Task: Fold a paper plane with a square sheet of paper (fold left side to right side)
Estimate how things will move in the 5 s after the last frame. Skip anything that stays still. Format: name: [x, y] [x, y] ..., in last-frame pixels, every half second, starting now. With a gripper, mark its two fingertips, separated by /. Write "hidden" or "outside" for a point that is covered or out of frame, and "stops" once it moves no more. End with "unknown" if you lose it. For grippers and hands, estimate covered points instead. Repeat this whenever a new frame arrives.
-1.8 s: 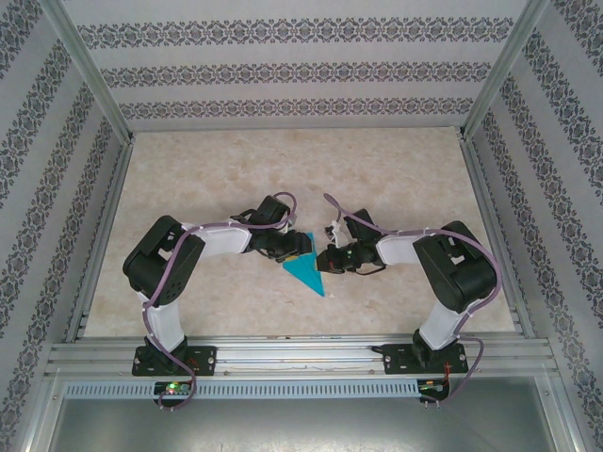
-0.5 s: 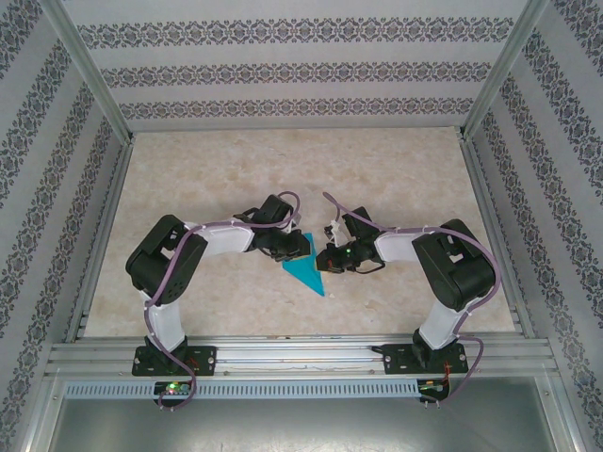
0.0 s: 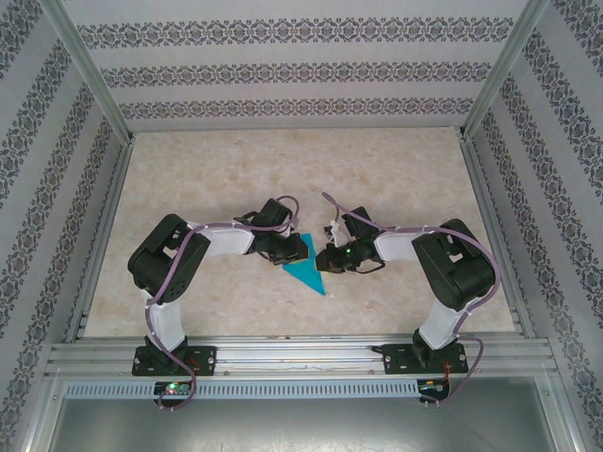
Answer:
robot's right gripper: [315, 269]/[316, 269] [315, 263]/[322, 264] [316, 269]/[316, 270] [313, 278]/[313, 279] [314, 283]/[314, 283] [315, 286]/[315, 286] [316, 288]/[316, 288] [316, 291]/[316, 291] [322, 301]/[322, 301] [324, 293]/[324, 294] [314, 271]/[314, 271]

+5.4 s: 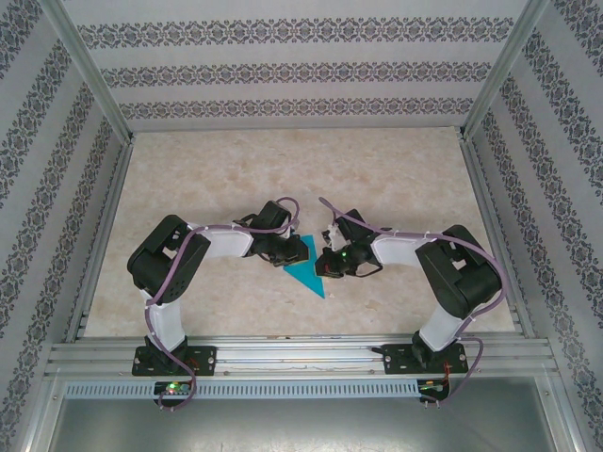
robot's left gripper: [304, 260]/[307, 259] [301, 256]/[305, 255] [289, 246]/[294, 245] [279, 232]/[284, 230] [283, 230]/[287, 229] [297, 247]/[300, 246] stops
robot's right gripper: [316, 274]/[316, 274] [314, 272]/[315, 272] [314, 271]/[315, 271] [314, 271]/[315, 271] [314, 271]/[315, 271] [314, 271]/[314, 271] [311, 263]/[311, 263] [304, 266]/[304, 266] [301, 266]/[301, 266] [307, 275]/[308, 275] [318, 290]/[318, 290]

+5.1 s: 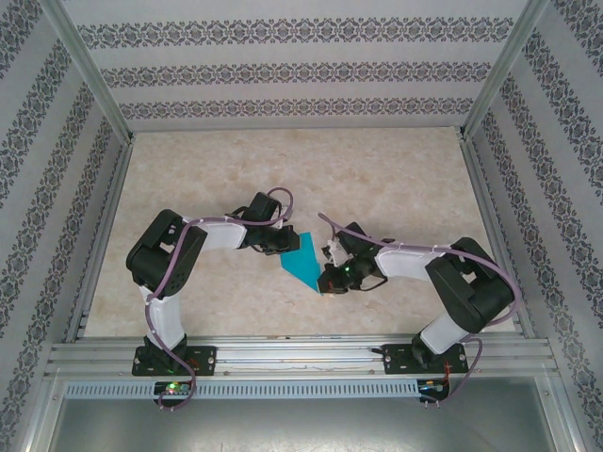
blue paper sheet: [300, 258] [299, 258] [299, 257] [299, 257] [304, 227] [304, 208] [303, 209] [304, 208] [305, 206] stops
robot's left gripper: [297, 248]/[299, 247] [296, 239]/[305, 236] [263, 227]/[276, 225] [255, 230]/[269, 227] [269, 210]/[279, 209] [293, 203]/[300, 204] [301, 204]/[306, 205] [303, 204]/[304, 205] [303, 203]/[303, 203] stops
robot's right gripper: [319, 292]/[320, 292] [327, 279]/[337, 280] [310, 254]/[320, 254] [309, 252]/[309, 252] [324, 217]/[324, 216] [322, 206]/[322, 206] [319, 209]/[319, 208] [317, 210]/[317, 209] [320, 209]/[322, 208] [344, 216]/[355, 212] [329, 234]/[339, 231]

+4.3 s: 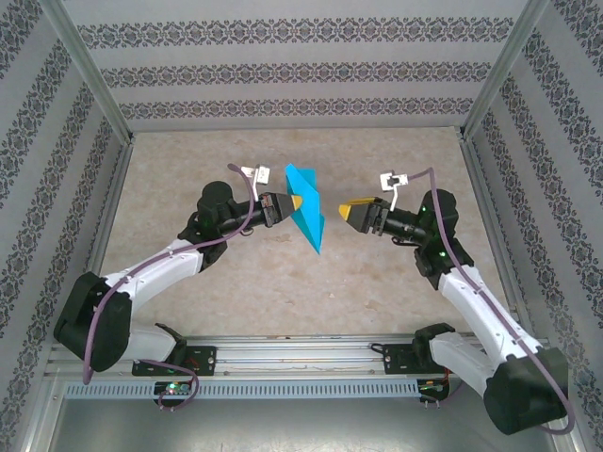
blue paper sheet: [305, 205] [307, 205] [308, 204] [309, 205] [309, 206] [309, 207] [314, 208] [316, 205] [327, 202] [328, 207] [327, 215]
robot's left gripper: [302, 200]/[302, 200] [301, 198]/[301, 198] [305, 200]/[305, 200] [307, 202]/[307, 202] [307, 202]/[307, 202] [303, 202]/[307, 204] [271, 201]/[283, 207] [240, 213]/[265, 229] [215, 220]/[246, 241] [223, 228]/[250, 256] [229, 233]/[254, 262]
robot's right gripper: [340, 208]/[347, 204] [338, 227]/[348, 225] [315, 234]/[323, 230] [313, 223]/[318, 219] [313, 220]/[317, 218] [316, 221]/[317, 221] [322, 223]/[322, 223] [321, 216]/[321, 216] [329, 210]/[329, 209] [330, 215]/[331, 215] [329, 224]/[330, 223]

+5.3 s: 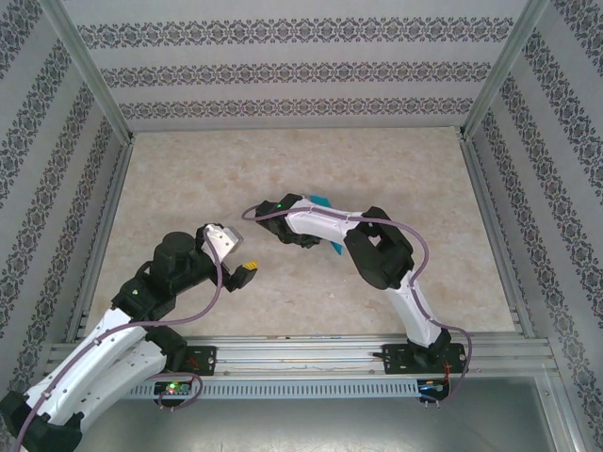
blue paper sheet: [326, 221] [326, 225] [326, 226] [326, 226] [326, 226] [326, 226] [325, 230] [322, 240] [319, 249] [318, 256] [318, 259]
robot's left gripper: [230, 233]/[255, 262] [231, 234]/[256, 262] [231, 230]/[259, 253] [258, 239]/[280, 242] [293, 229]/[307, 224] [309, 224]/[319, 220] [319, 221]/[319, 221] [308, 236]/[309, 236] [310, 244]/[310, 244] [308, 247]/[308, 247] [296, 253]/[303, 254]
robot's right gripper: [325, 230]/[330, 227] [318, 237]/[330, 229] [320, 227]/[339, 222] [339, 232]/[362, 235] [352, 229]/[376, 238] [359, 227]/[381, 237] [358, 230]/[376, 237] [338, 239]/[352, 243] [322, 244]/[329, 244] [326, 236]/[330, 236] [331, 238]/[331, 238]

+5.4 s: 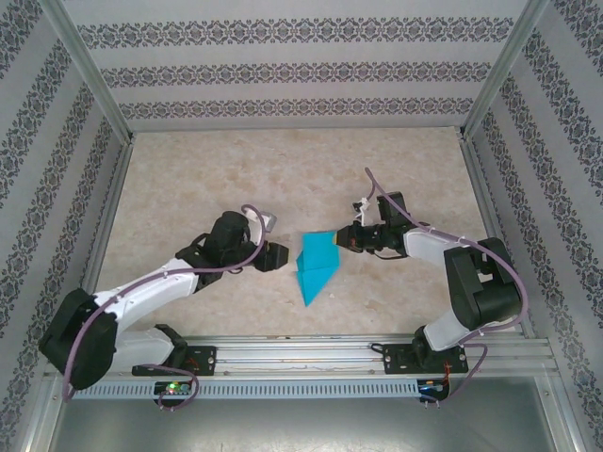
robot's left gripper: [278, 249]/[290, 253] [306, 276]/[319, 288] [314, 279]/[328, 293] [311, 279]/[322, 290] [310, 279]/[316, 285] [310, 283]/[310, 283] [306, 279]/[307, 279] [317, 277]/[317, 277] [324, 277]/[324, 277] [327, 275]/[327, 274] [327, 273]/[327, 273]
robot's right gripper: [333, 242]/[333, 242] [331, 243]/[331, 244] [331, 244]/[331, 244] [330, 244]/[331, 244] [329, 244]/[330, 244] [329, 242]/[333, 245] [357, 229]/[368, 236] [351, 245]/[363, 251] [347, 249]/[358, 255] [340, 251]/[350, 256] [331, 251]/[340, 256]

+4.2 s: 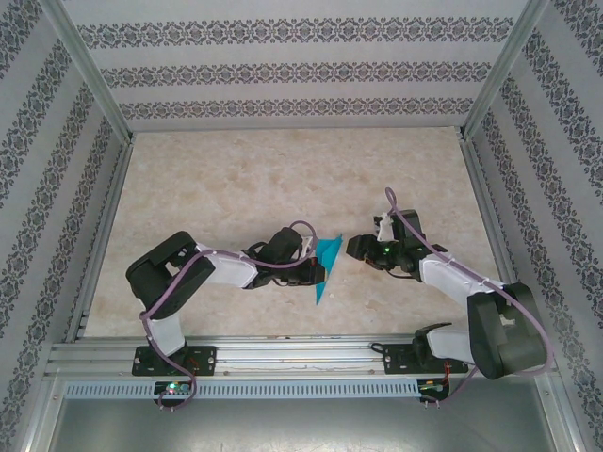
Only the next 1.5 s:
robot's right gripper: [346, 249]/[357, 255] [337, 251]/[346, 256] [329, 249]/[337, 254] [326, 250]/[335, 255]

